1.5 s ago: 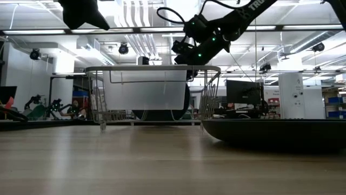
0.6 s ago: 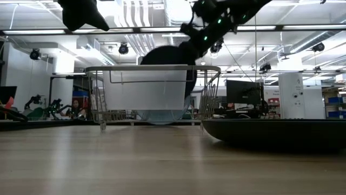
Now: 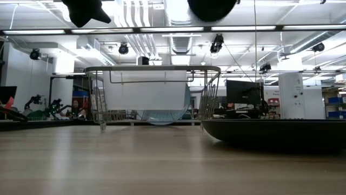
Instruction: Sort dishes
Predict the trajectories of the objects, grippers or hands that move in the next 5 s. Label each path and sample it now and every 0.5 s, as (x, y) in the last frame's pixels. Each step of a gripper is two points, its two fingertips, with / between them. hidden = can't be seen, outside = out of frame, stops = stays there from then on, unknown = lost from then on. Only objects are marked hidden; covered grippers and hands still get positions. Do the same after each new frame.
dark teal plate: (212, 0) (202, 11) (191, 22) (181, 36) (174, 56) (167, 76) (162, 82) (161, 85) (160, 86) stops
robot's left gripper: (110, 22)/(110, 22) (110, 22)/(110, 22) (110, 22)/(110, 22) (100, 11)/(100, 11) (94, 8)/(94, 8) (86, 0)/(86, 0) (85, 1)/(85, 1) stops
robot's right gripper: outside outside outside (190, 40)/(191, 40) (185, 63)/(185, 64) (178, 71)/(179, 71) (173, 78)/(173, 78) (172, 81)/(175, 81) (170, 76)/(175, 77) (168, 68)/(174, 69) (166, 63)/(173, 63)

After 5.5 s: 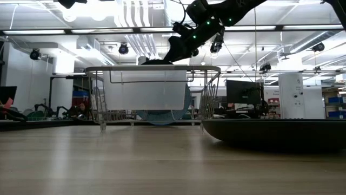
dark teal plate: (158, 87) (157, 87) (164, 87) (167, 87) (167, 87) (165, 87) (163, 86) (161, 85) (161, 86) (161, 94) (161, 96)
robot's right gripper: (164, 61)/(171, 61) (167, 67)/(172, 68) (182, 84)/(186, 84) (178, 76)/(183, 76) (173, 68)/(179, 68) (168, 68)/(170, 68) (165, 65)/(165, 65) (164, 67)/(165, 67) (162, 60)/(166, 61) (168, 70)/(171, 71) (172, 65)/(175, 66)

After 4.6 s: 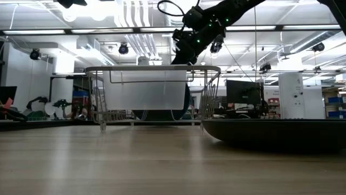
large dark green plate: (285, 135) (285, 135) (285, 135) (285, 135) (285, 135) (287, 125) (289, 109) (267, 109) (206, 23) (185, 33) (173, 51)
robot's left gripper: (87, 6)/(87, 6) (87, 8)/(87, 8) (86, 26)/(86, 26) (101, 13)/(101, 13) (107, 12)/(107, 12) outside outside outside outside outside (85, 2)/(85, 2)
robot's right gripper: (168, 71)/(172, 72) (175, 63)/(178, 65) (211, 53)/(210, 59) (245, 60)/(242, 69) (260, 92)/(253, 96) (257, 127)/(249, 126) (251, 135)/(247, 134) (239, 101)/(239, 101) (229, 3)/(229, 3) (203, 12)/(203, 12) (193, 23)/(193, 23)

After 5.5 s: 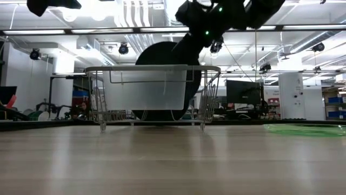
large dark green plate: (168, 75) (160, 77) (160, 79) (166, 83) (163, 78) (159, 114) (141, 128) (142, 129) (142, 129) (145, 129) (146, 89)
robot's left gripper: (82, 9)/(82, 9) (82, 9)/(82, 9) (82, 9)/(82, 9) (82, 9)/(82, 9) (82, 9)/(82, 9) (82, 11)/(82, 11) (76, 25)/(76, 25) (78, 27)/(78, 27) (85, 20)/(85, 20) (89, 17)/(89, 17) (93, 12)/(93, 12)
robot's right gripper: (184, 49)/(184, 49) (173, 48)/(173, 48) (171, 54)/(172, 54) (166, 52)/(170, 48) (160, 43)/(166, 38) (159, 63)/(165, 63) (176, 43)/(180, 44) (195, 69)/(190, 70) (174, 103)/(168, 100) (167, 141)/(162, 136) (159, 76)/(159, 76)

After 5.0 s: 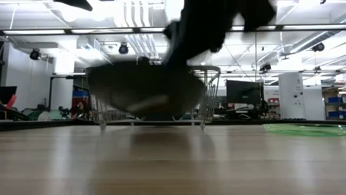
large dark green plate: (146, 89) hidden hidden hidden hidden hidden hidden hidden (171, 0) (157, 0) (105, 0)
robot's left gripper: (93, 12)/(93, 12) outside outside outside outside outside outside outside outside outside outside
robot's right gripper: (159, 76)/(159, 76) outside outside outside outside outside outside outside outside outside outside/(208, 17)

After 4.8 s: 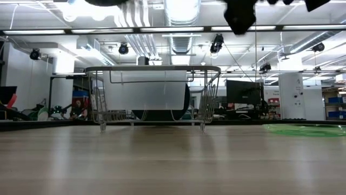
large dark green plate: (105, 0) hidden hidden (127, 0) (135, 0) (147, 4) (161, 23) (162, 43) (161, 64) (160, 84) (159, 95)
robot's left gripper: outside outside outside (107, 2)/(107, 2) (108, 4)/(106, 6) outside (80, 5)/(78, 8) (80, 6)/(79, 9) (80, 6)/(79, 10) (80, 12)/(79, 16) (80, 12)/(79, 16)
robot's right gripper: outside outside outside/(195, 6) outside/(169, 3) outside (166, 11)/(167, 12) (178, 29)/(178, 29) (176, 43)/(177, 43) (174, 63)/(175, 63) (175, 76)/(176, 75) (173, 70)/(175, 69)

